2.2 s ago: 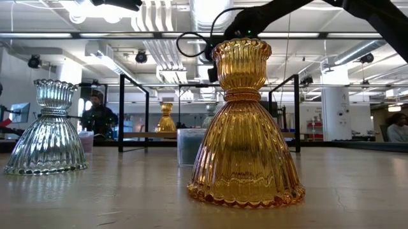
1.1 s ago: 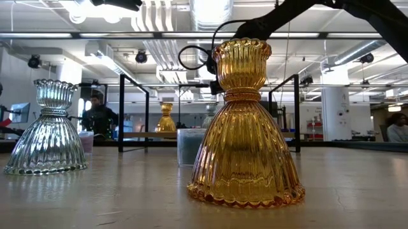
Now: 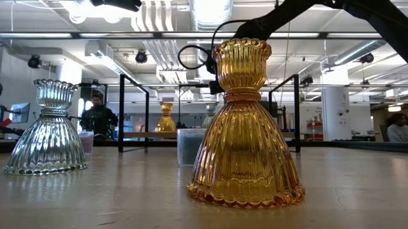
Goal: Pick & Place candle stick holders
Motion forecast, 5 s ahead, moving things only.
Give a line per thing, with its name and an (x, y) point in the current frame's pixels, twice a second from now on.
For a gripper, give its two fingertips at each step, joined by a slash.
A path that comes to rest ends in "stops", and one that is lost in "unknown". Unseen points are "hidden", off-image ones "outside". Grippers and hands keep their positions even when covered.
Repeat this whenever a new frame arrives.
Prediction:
robot's right gripper: (232, 130)/(231, 129) (232, 130)/(230, 129) (232, 126)/(230, 126) (232, 113)/(231, 114) (223, 94)/(223, 95) (229, 102)/(229, 102) (234, 109)/(234, 109) (237, 111)/(237, 111) (237, 110)/(237, 110) (228, 82)/(228, 82) (249, 34)/(249, 35)

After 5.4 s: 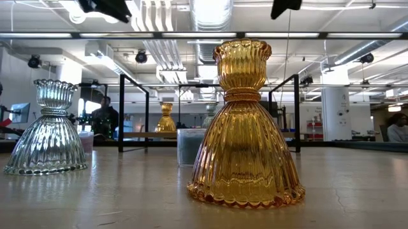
robot's left gripper: (130, 22)/(133, 17) (99, 45)/(103, 40) (104, 59)/(105, 53) (137, 92)/(130, 88) (168, 98)/(157, 94) (187, 103)/(167, 93) (207, 103)/(176, 90) (206, 123)/(168, 112) (203, 152)/(163, 151) (214, 151)/(175, 152) (210, 149)/(182, 151)
robot's right gripper: (273, 17)/(273, 19) (284, 38)/(285, 39) (281, 47)/(282, 48) (278, 46)/(278, 47) (277, 47)/(278, 47) (277, 46)/(278, 47) (277, 46)/(278, 47) (277, 47)/(278, 48) (280, 52)/(280, 53) stops

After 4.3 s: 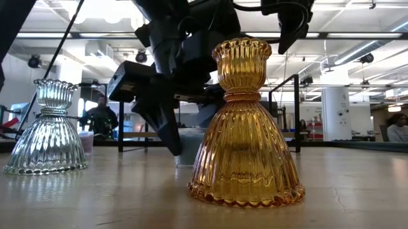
blue-green candle in glass cup: (193, 148) (194, 148) (196, 134) (213, 113) (209, 110) (208, 112) (207, 114) (207, 117) (208, 121) stops
robot's left gripper: (216, 150)/(176, 151) (212, 151)/(180, 152) (207, 136)/(187, 136) (216, 114)/(215, 109) (209, 114)/(214, 110) (206, 115)/(216, 110) (201, 118)/(213, 114) (202, 123)/(215, 119) (205, 126)/(218, 122) stops

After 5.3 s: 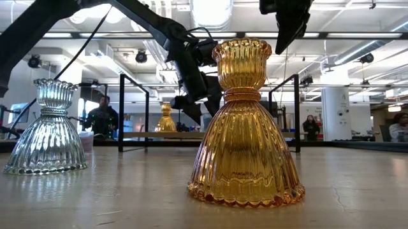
robot's left gripper: (205, 126)/(218, 122) (204, 127)/(217, 123) (205, 125)/(219, 121) (204, 123)/(221, 116) (199, 104)/(215, 96) (174, 56)/(186, 44) (108, 45)/(116, 35) (89, 65)/(92, 56) (85, 84)/(98, 76) (67, 107)/(82, 104) (66, 124)/(83, 118)

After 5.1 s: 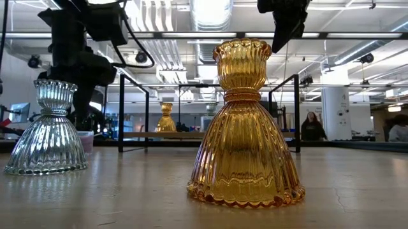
pink candle in glass cup: (82, 143) (82, 143) (82, 143) (82, 143) (82, 143) (82, 143) (78, 128) (104, 85) (147, 46) (169, 67) (178, 81)
robot's left gripper: (65, 124)/(81, 117) (63, 124)/(78, 121) (69, 125)/(83, 123) (72, 141)/(85, 139) (70, 153)/(81, 155) (72, 154)/(81, 156) (64, 148)/(75, 148) (93, 89)/(106, 79) (151, 56)/(160, 44) (169, 79)/(171, 74) (180, 89)/(176, 85)

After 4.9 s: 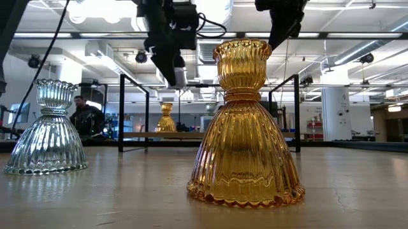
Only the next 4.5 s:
pink candle in glass cup: (176, 77) (184, 95) (184, 106) (185, 116) (185, 124) stops
robot's left gripper: (177, 88)/(172, 85) (185, 103)/(181, 100) (185, 121)/(181, 120) (185, 129)/(181, 129) (185, 132)/(181, 132) (187, 132)/(182, 131) (185, 132)/(181, 131) (185, 132)/(180, 131) (186, 130)/(181, 129) (189, 111)/(186, 110)

